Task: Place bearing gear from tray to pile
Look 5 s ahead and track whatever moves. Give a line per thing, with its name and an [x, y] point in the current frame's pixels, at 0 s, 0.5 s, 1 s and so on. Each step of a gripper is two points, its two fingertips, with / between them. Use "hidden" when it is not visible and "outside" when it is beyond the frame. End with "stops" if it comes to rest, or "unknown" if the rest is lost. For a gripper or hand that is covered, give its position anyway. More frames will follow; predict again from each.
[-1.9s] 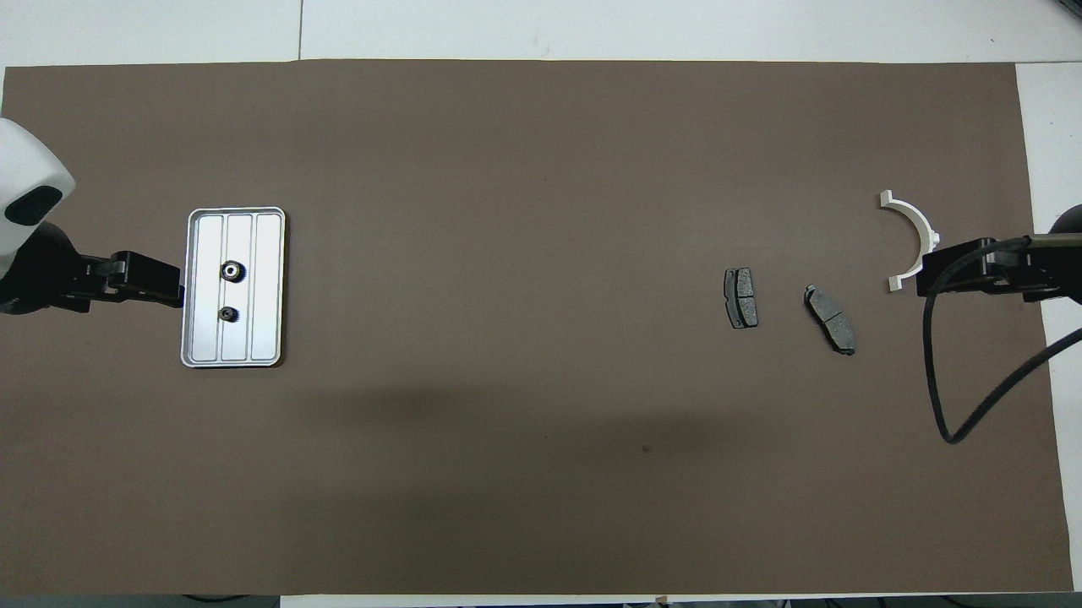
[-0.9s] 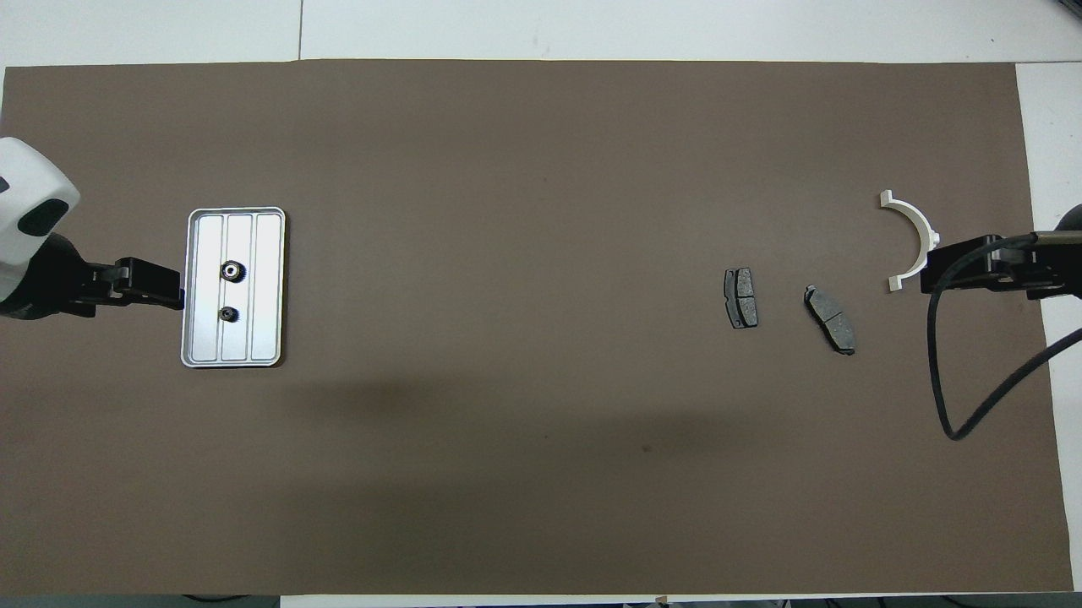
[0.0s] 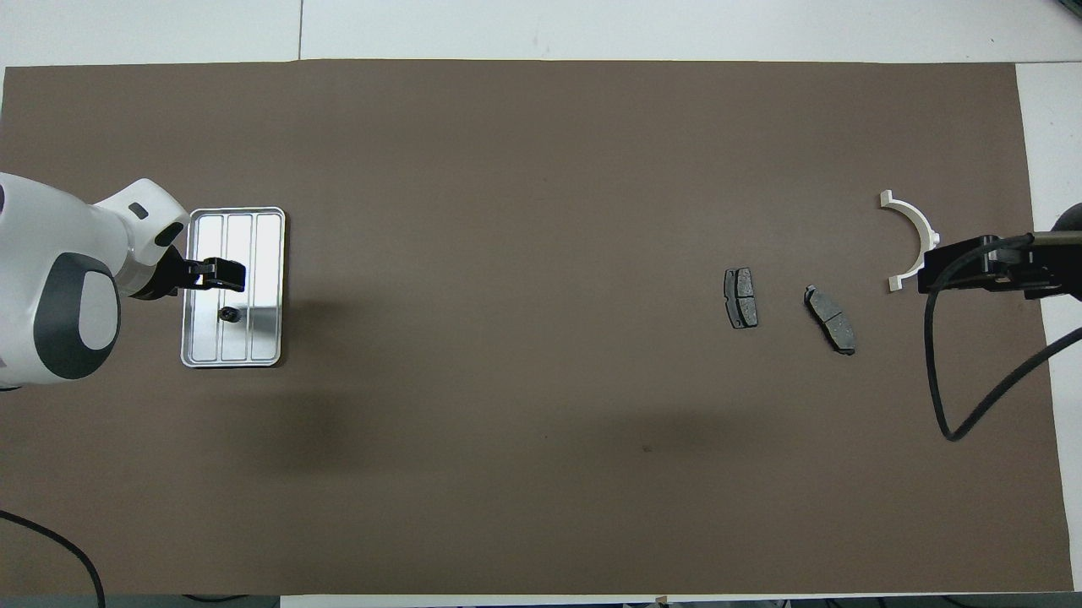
robot's left gripper: [235, 281]/[174, 286] [241, 289]/[186, 292] [247, 302]/[193, 305] [250, 311]/[197, 313] [250, 314]/[202, 316] [241, 313]/[214, 315] [229, 284]/[214, 285] [453, 262]/[437, 268] [514, 290]/[500, 296] [512, 301]/[499, 306] [515, 288]/[475, 305]
robot's right gripper: [1026, 286]/[926, 281] [1029, 286]/[929, 281] [1034, 288]/[932, 283] [1028, 291]/[927, 286] [961, 267]/[874, 262] [873, 242]/[801, 240] [851, 239]/[782, 237] stops

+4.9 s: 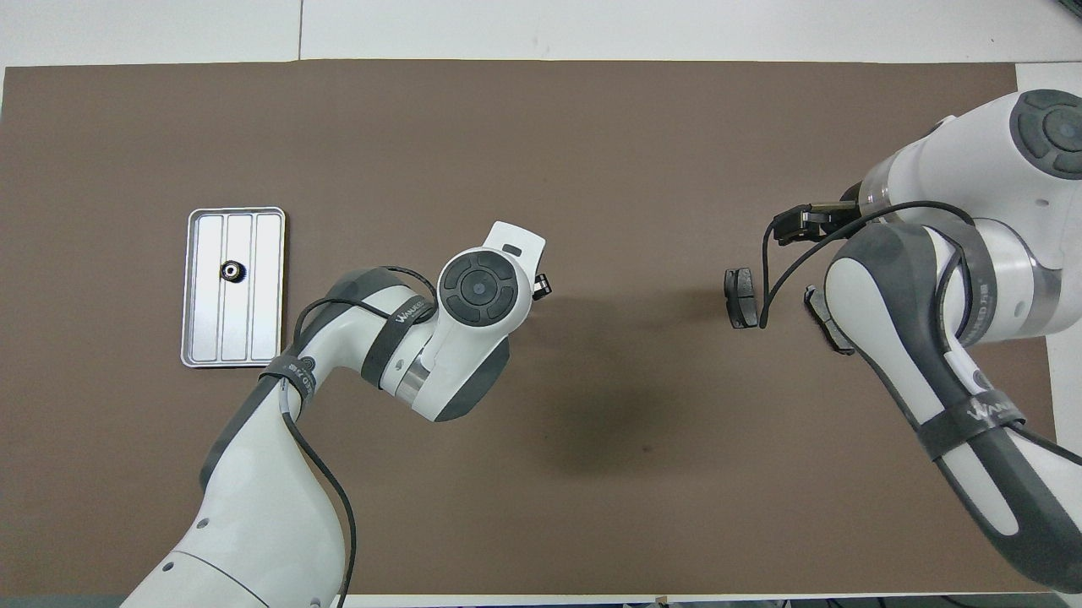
larger black bearing gear with silver centre: [233, 270] [233, 270] [233, 270] [233, 270] [233, 270] [233, 270] [233, 270] [233, 270] [198, 234] hidden hidden
robot's left gripper: [516, 296]/[486, 309] [379, 222]/[307, 241] [210, 227]/[140, 231] [239, 250]/[178, 250] [236, 253]/[177, 252] [242, 262]/[189, 261] [250, 266]/[197, 264] [240, 266]/[214, 265] [199, 235]/[176, 235] [350, 235]/[325, 241] [495, 300]/[472, 306]
robot's right gripper: [851, 240]/[783, 238] [743, 265]/[677, 247] [599, 325]/[541, 298] [550, 331]/[499, 303] [540, 313]/[490, 285] [542, 320]/[497, 294] [529, 317]/[502, 301] [521, 314]/[509, 306] [600, 267]/[584, 262] [792, 195]/[774, 196] [813, 193]/[798, 195]

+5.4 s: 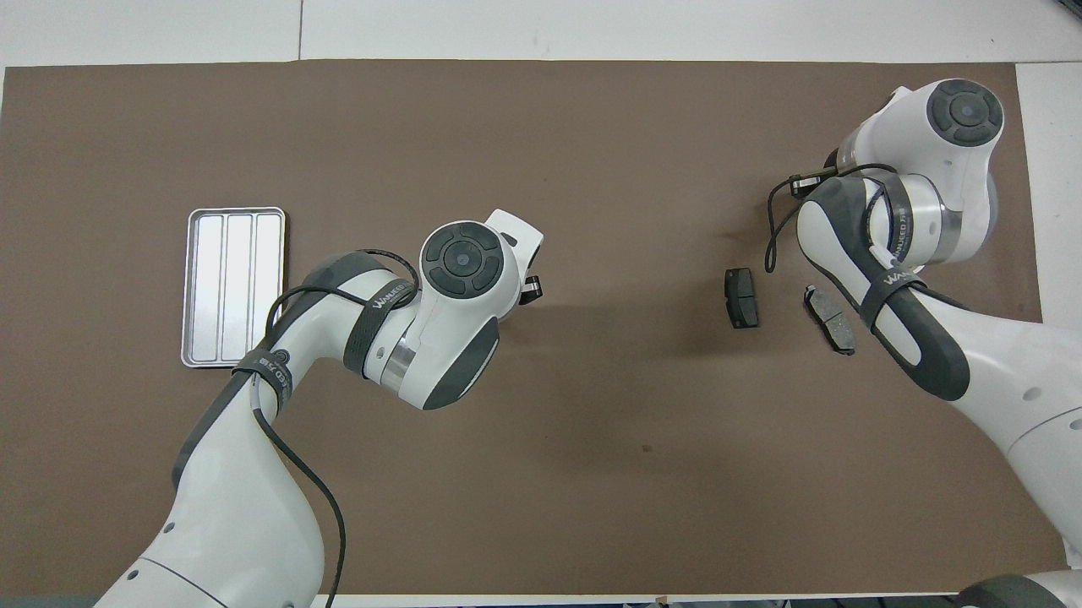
robot's left gripper: [503, 300]/[482, 305] [504, 304]/[483, 310] [506, 306]/[483, 313] [431, 218]/[356, 245] [85, 162]/outside [80, 279]/outside [87, 279]/outside [91, 288]/outside stops
robot's right gripper: [819, 191]/[805, 193] [827, 187]/[793, 193] [862, 181]/[798, 193] [820, 204]/[750, 206] [627, 285]/[565, 258] [539, 337]/[488, 306] [525, 334]/[476, 303] [528, 335]/[480, 305] [514, 323]/[495, 311] [574, 277]/[554, 268] [737, 201]/[712, 200]

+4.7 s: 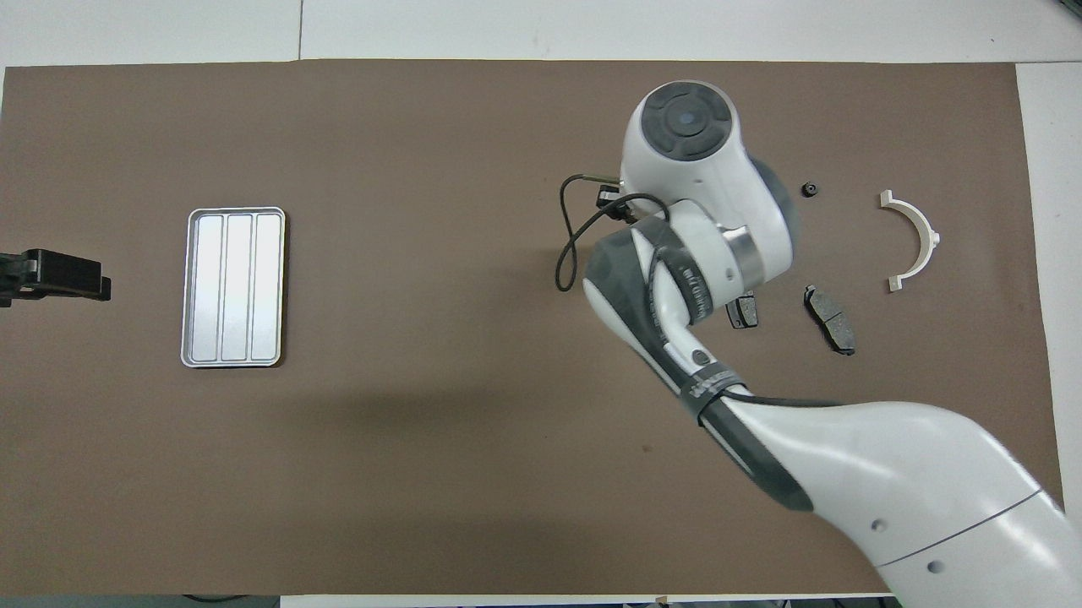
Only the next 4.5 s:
robot's left gripper: [97, 288]/[2, 296] [100, 288]/[5, 295] [100, 288]/[5, 295] [104, 288]/[10, 294] [105, 288]/[10, 294] [105, 288]/[10, 294] [106, 288]/[12, 294] [113, 288]/[19, 293] stops
robot's right gripper: [659, 228]/[636, 223] [762, 195]/[738, 195] [766, 192]/[744, 193] [785, 189]/[730, 191] [801, 185]/[742, 186] [887, 200]/[813, 199] [964, 261]/[870, 259] [969, 284]/[871, 291] [986, 284]/[889, 287] [983, 284]/[887, 287]

